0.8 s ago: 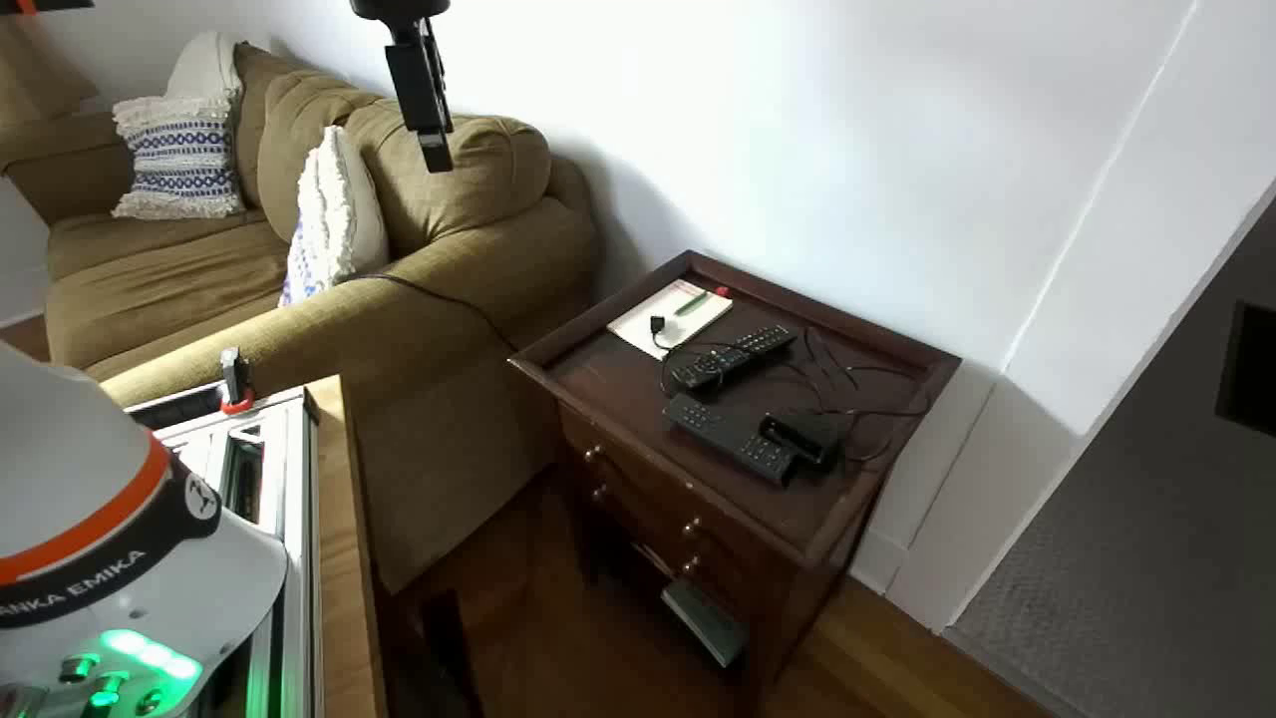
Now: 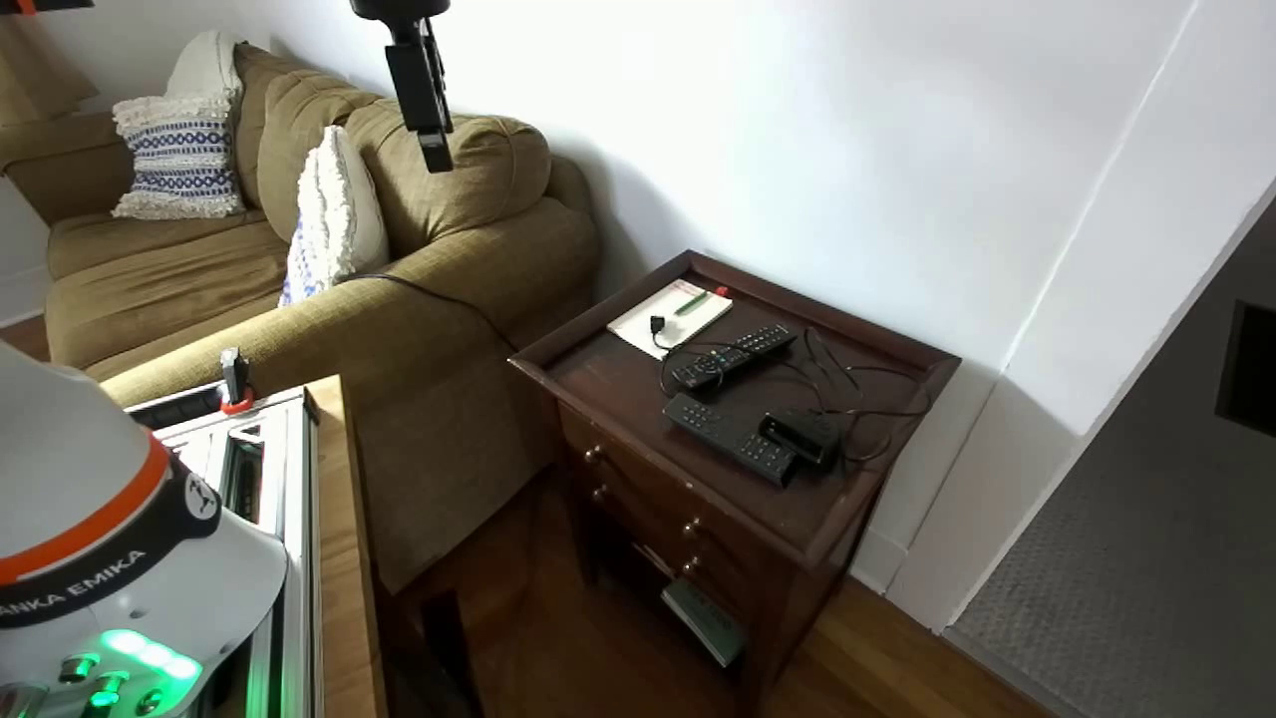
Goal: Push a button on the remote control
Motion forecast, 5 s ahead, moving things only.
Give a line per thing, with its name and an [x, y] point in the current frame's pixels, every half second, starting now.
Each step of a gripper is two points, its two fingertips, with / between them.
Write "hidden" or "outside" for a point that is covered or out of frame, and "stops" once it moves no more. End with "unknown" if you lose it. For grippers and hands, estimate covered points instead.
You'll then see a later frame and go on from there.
gripper: [446, 171]/[446, 137] [525, 170]/[516, 135] [649, 200]/[627, 164] [713, 251]/[681, 219] [743, 271]/[710, 239] [747, 269]/[714, 238] [754, 281]/[725, 251] [761, 297]/[750, 284] [764, 310]/[763, 309] [763, 323]/[763, 323] [763, 332]/[763, 331]

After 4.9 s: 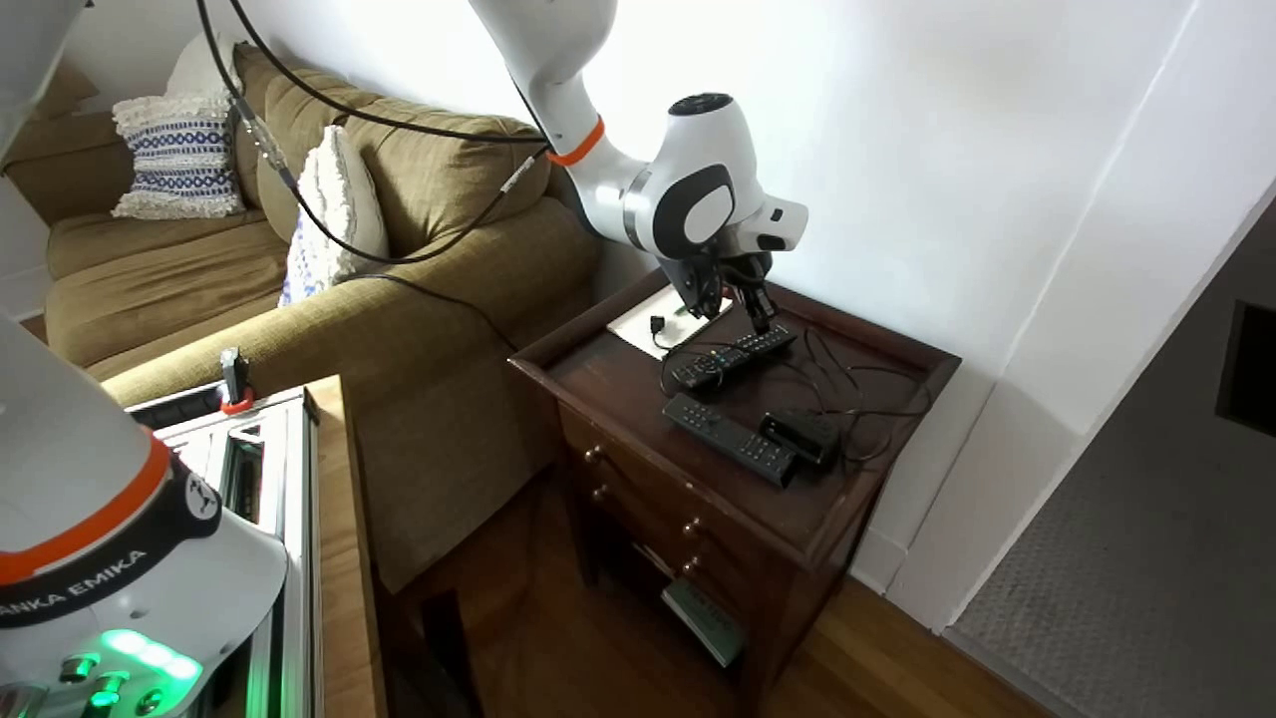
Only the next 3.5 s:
gripper: [763, 331]/[763, 331] [765, 331]/[765, 331] [766, 333]/[766, 333] [766, 334]/[766, 334] [766, 335]/[766, 335] [769, 336]/[769, 336] [768, 289]/[768, 289] [747, 287]/[735, 275]

